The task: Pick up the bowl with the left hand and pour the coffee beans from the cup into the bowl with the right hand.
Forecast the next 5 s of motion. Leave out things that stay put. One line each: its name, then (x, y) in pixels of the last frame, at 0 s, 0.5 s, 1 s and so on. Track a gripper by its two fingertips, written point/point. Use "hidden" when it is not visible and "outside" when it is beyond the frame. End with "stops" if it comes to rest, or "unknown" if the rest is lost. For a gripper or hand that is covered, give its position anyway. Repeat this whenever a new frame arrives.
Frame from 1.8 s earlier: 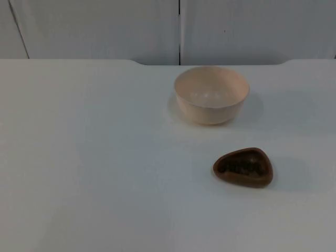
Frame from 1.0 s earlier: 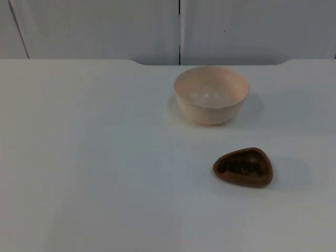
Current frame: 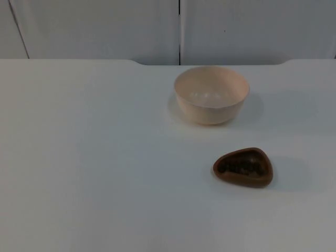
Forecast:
robot's left gripper: outside outside outside outside outside outside outside outside (150, 5)/outside (149, 39)/(194, 34) (149, 72)/(190, 66)

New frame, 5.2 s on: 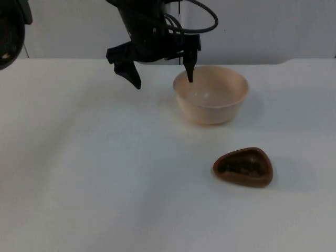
pale pink bowl: (212, 95) (212, 95) (212, 95) (210, 95) (211, 95) (212, 70) (205, 62) (211, 55) (219, 43) (194, 37) (174, 84)
robot's left gripper: (148, 83)/(189, 78) (151, 94)/(190, 88) (150, 95)/(187, 89) (164, 92)/(180, 89) (177, 90)/(178, 90) (178, 63)/(178, 62) (168, 56)/(169, 55) (174, 42)/(175, 42) (180, 30)/(181, 30) (148, 22)/(149, 22) (130, 71)/(131, 71)

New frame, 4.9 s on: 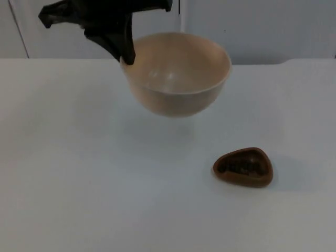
pale pink bowl: (176, 74) (165, 126) (149, 173) (145, 175) (145, 174) stops
robot's left gripper: (131, 58)/(132, 58) (118, 113)/(119, 113) (98, 162)/(99, 162) (96, 164)/(97, 163) (96, 163)/(97, 163) stops
robot's right gripper: outside outside outside outside outside outside outside outside outside (300, 67)/outside (285, 83)/outside

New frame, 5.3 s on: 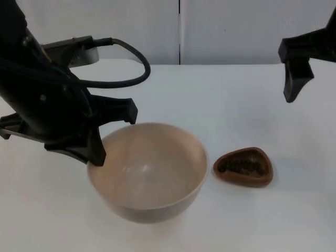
pale pink bowl: (148, 172) (148, 171) (149, 170) (149, 169) (150, 168) (151, 167) (151, 166) (152, 166) stops
brown wooden cup: (245, 167) (245, 167) (245, 167) (245, 167) (245, 167) (245, 167) (245, 167) (247, 166) (251, 165) (258, 151) (283, 94)
coffee beans: (241, 167) (241, 167) (241, 167) (241, 167) (241, 167) (241, 167) (242, 167) (243, 166) (246, 166) (253, 154) (276, 98)
robot's left gripper: (99, 161)/(100, 161) (99, 160)/(100, 160) (100, 159)/(101, 159) (100, 159)/(101, 159) (101, 158)/(102, 157) (102, 157)/(102, 157) (102, 157)/(102, 157) (102, 157)/(103, 157) stops
robot's right gripper: (295, 91)/outside (260, 115)/(310, 113) (256, 129)/(302, 126) (253, 140)/(296, 137) (257, 142)/(297, 139) (256, 163)/(292, 160) (259, 167)/(282, 165) (259, 167)/(281, 166) (266, 167)/(274, 166) (275, 149)/(281, 148) (303, 90)/(311, 90)

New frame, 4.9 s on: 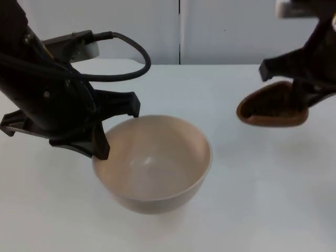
pale pink bowl: (152, 163) (152, 163) (152, 163) (157, 163) (175, 167) (186, 182) stops
brown wooden cup: (274, 105) (317, 49) (327, 40) (317, 49) (288, 61) (282, 63) (263, 60) (255, 38) (253, 32) (246, 25) (240, 16)
coffee beans: (268, 109) (308, 54) (316, 46) (305, 56) (273, 67) (267, 70) (247, 72) (238, 52) (236, 52) (228, 53) (216, 75)
robot's left gripper: (103, 155)/(104, 155) (103, 155)/(104, 155) (103, 155)/(104, 155) (105, 155)/(106, 154) (129, 161)/(130, 161) (137, 171)/(138, 171) stops
robot's right gripper: (295, 99)/(303, 99) outside outside outside (311, 45)/(320, 43) (300, 49)/(308, 46) (281, 32)/(289, 26) outside (272, 5)/outside outside outside

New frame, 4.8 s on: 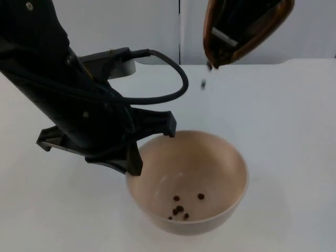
brown wooden cup: (244, 18) (233, 13) (221, 9) (215, 6) (212, 4) (209, 2) (208, 1) (218, 3) (273, 8) (293, 23) (299, 20)
coffee beans: (223, 50) (206, 113) (189, 177) (181, 202) (180, 202) (180, 202) (180, 202) (180, 202) (180, 202) (179, 203) (177, 204)
robot's right gripper: outside outside outside outside outside outside outside outside outside outside (321, 3)/(329, 1)

